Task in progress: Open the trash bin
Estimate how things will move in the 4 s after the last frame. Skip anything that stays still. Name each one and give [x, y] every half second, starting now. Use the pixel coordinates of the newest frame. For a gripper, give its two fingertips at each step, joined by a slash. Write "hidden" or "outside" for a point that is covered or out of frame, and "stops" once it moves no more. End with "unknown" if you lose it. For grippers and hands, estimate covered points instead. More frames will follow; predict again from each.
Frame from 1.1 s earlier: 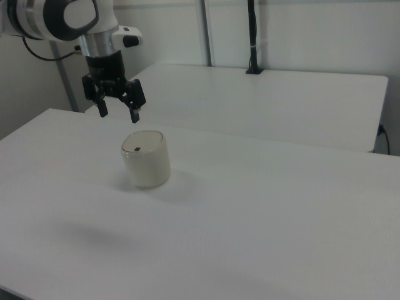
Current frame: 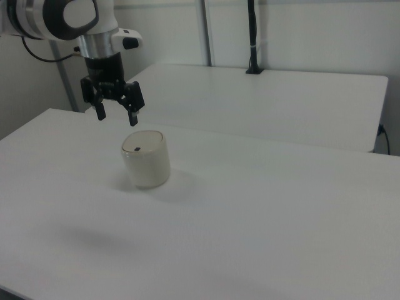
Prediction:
cream trash bin lid: [143, 141] [143, 141] [143, 141] [143, 141] [143, 140] [143, 137] [144, 134] [145, 130] [146, 123]
gripper: [134, 124]/[105, 119] [129, 127]/[114, 125] [124, 128]/[120, 127] [129, 128]/[125, 128] [134, 135]/[132, 135] [140, 146]/[140, 146] [140, 143]/[140, 143] [135, 130]/[134, 130] [138, 122]/[135, 122]

